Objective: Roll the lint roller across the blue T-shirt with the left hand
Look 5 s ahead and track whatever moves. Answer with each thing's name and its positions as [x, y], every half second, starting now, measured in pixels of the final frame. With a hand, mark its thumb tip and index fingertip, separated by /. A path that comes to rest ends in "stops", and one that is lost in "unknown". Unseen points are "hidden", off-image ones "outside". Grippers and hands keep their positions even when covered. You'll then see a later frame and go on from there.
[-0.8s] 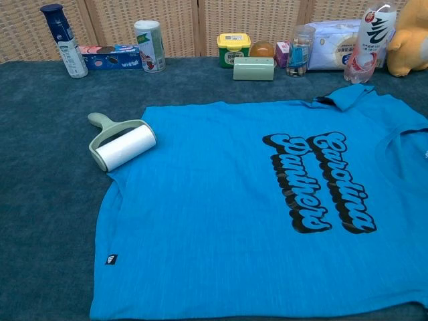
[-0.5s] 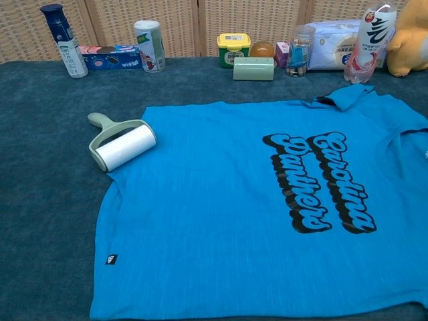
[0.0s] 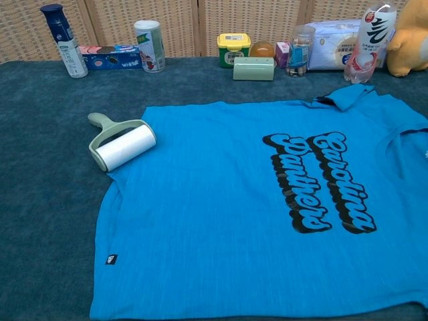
green-handled lint roller: [122, 142] [122, 142] [122, 142] [122, 142] [118, 143] [118, 141] [123, 138] [132, 116] [132, 107] [144, 112] [152, 119]
five-fingered robot hand: outside outside [74, 137]/[121, 92] [83, 145]/[121, 114] [86, 148]/[109, 124] [92, 141]/[106, 124] [102, 131]/[115, 118] [108, 111]/[121, 97] [108, 107]/[116, 92] [123, 111]/[128, 97] [131, 118]/[135, 104]

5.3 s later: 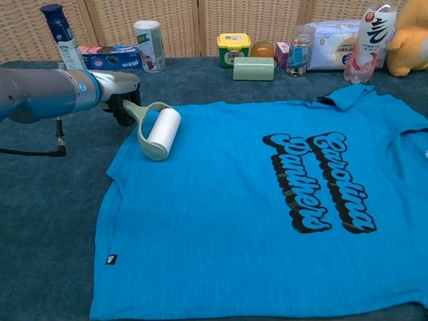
green-handled lint roller: [152, 126] [163, 129] [179, 131] [199, 129] [220, 121] [261, 122] [254, 132] [224, 127] [184, 123] [151, 120] [148, 128]
five-fingered robot hand: [130, 124]/[134, 110] [141, 128]/[146, 114] [158, 133]/[163, 118] [181, 135]/[185, 118] [202, 128]/[206, 110] [243, 127]/[247, 110] [234, 138]/[239, 120] [204, 135]/[210, 118] [164, 130]/[171, 114] [133, 126]/[140, 109] [132, 135]/[150, 109]

